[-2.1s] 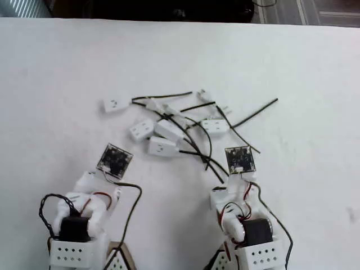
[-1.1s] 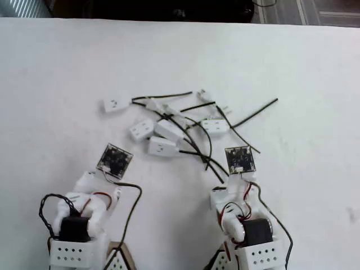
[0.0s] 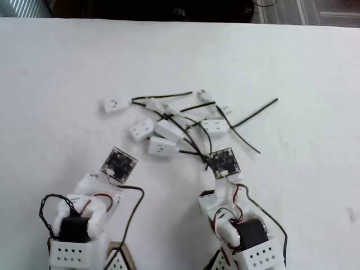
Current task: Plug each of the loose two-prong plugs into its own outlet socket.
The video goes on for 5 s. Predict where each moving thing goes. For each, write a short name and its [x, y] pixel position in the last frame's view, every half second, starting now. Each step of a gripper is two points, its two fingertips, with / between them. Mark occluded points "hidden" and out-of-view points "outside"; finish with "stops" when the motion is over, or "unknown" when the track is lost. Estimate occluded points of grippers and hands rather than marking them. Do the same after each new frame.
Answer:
white two-prong plug with black cord: [207, 98] [207, 98] [207, 98] [207, 98] [205, 99] [204, 100] [204, 102] [208, 103] [227, 110] [247, 118] [259, 132]
right gripper: [213, 187]/[217, 186] [228, 151]/[232, 151] [224, 131]/[228, 130] [216, 108]/[226, 106] [216, 108]/[228, 106] [218, 108]/[232, 106] [227, 111]/[239, 108] [225, 117]/[233, 114] [241, 119]/[248, 117] [258, 121]/[263, 120] [266, 126]/[270, 125]

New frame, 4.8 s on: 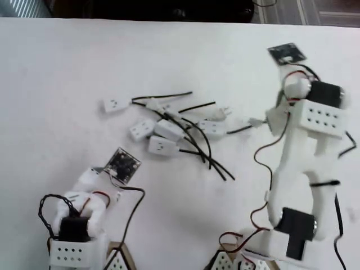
white two-prong plug with black cord: [258, 122] [260, 147] [250, 163] [241, 165] [242, 165] [243, 162] [256, 161] [267, 161] [268, 166] [268, 166] [265, 167]
right gripper: [268, 123]/[272, 121] [262, 132]/[266, 130] [244, 134]/[249, 131] [233, 141]/[240, 138] [235, 156]/[245, 152] [236, 161]/[246, 157] [250, 163]/[260, 159] [262, 165]/[272, 162] [263, 169]/[274, 167] [263, 172]/[274, 169] [260, 172]/[272, 170]

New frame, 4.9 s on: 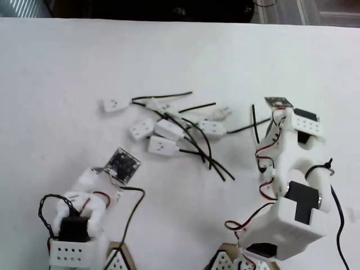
right gripper: [260, 172]/[272, 170] [258, 172]/[271, 170] [255, 173]/[269, 170] [258, 176]/[271, 173] [260, 179]/[273, 175] [256, 179]/[270, 174] [258, 181]/[271, 175] [258, 181]/[271, 176] [255, 183]/[268, 178] [252, 185]/[266, 179] [254, 182]/[268, 176]

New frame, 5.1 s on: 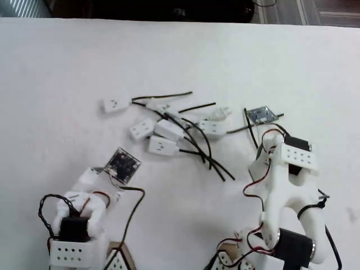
right gripper: [255, 181]/[269, 174] [259, 179]/[273, 173] [264, 180]/[277, 174] [268, 179]/[281, 173] [265, 182]/[278, 176] [263, 185]/[276, 178] [263, 187]/[274, 180] [265, 187]/[275, 180] [264, 186]/[274, 180] [263, 187]/[273, 180] [262, 189]/[273, 182]

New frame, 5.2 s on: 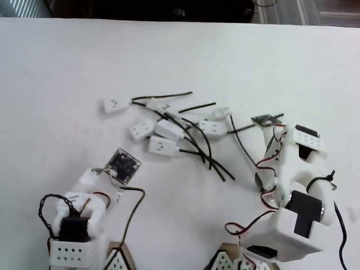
white two-prong plug with black cord: [266, 176] [267, 176] [267, 174] [264, 165] [241, 147] [202, 142] [178, 161] [176, 166] [194, 154] [211, 142] [219, 142]
left gripper: [115, 168]/[118, 170] [115, 168]/[118, 170] [115, 168]/[118, 170] [112, 162]/[115, 164] [96, 132]/[99, 132] [106, 113]/[110, 113] [146, 128]/[149, 129] [159, 148]/[164, 154] [145, 137]/[151, 148] [130, 125]/[138, 143] [129, 120]/[139, 143]
right gripper: [262, 190]/[273, 182] [264, 189]/[273, 182] [265, 187]/[274, 181] [263, 177]/[272, 171] [237, 156]/[246, 152] [196, 146]/[208, 141] [173, 162]/[182, 156] [171, 168]/[179, 161] [187, 155]/[198, 151] [204, 142]/[216, 141] [211, 142]/[224, 142]

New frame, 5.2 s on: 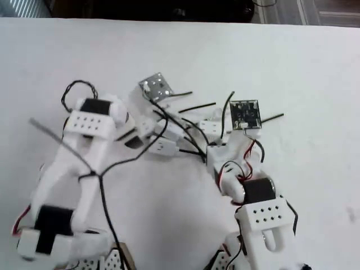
white two-prong plug with black cord: [221, 143] [221, 143] [232, 140] [226, 141] [210, 143] [185, 134] [147, 136] [135, 137] [131, 138] [133, 134] [137, 130]
white outlet socket with black cord: [213, 129] [213, 129] [219, 131] [223, 132] stops
white outlet socket with black cord: [164, 146] [164, 146] [169, 154] [170, 159] [169, 161] [169, 161] hidden hidden hidden hidden hidden
white outlet socket with black cord: [169, 130] [169, 130] [190, 141] [197, 145] [198, 147] hidden [199, 147] stops
white outlet socket with black cord: [143, 129] [144, 128] hidden hidden [136, 136] [136, 137] [136, 137] [137, 137] stops
white two-prong plug with black cord: [218, 114] [218, 114] [227, 106] [229, 103] stops
white two-prong plug with black cord: [154, 105] hidden hidden hidden [162, 111] stops
white two-prong plug with black cord: [170, 111] [170, 111] hidden hidden [176, 111] [176, 111] [176, 111] [177, 110] stops
left gripper: [129, 119]/[141, 144] [135, 119]/[146, 140] [164, 124]/[175, 142] [151, 126]/[160, 144] [131, 127]/[140, 146] [101, 117]/[113, 128] [74, 133]/[88, 142] [71, 138]/[84, 148] [73, 140]/[86, 149] stops
right gripper: [213, 143]/[226, 143] [213, 143]/[226, 143] [225, 138]/[237, 140] [219, 139]/[231, 140] [204, 142]/[215, 141] [179, 137]/[189, 133] [141, 138]/[151, 133] [129, 139]/[139, 134] [126, 141]/[136, 135] [127, 137]/[138, 132] [130, 133]/[141, 128]

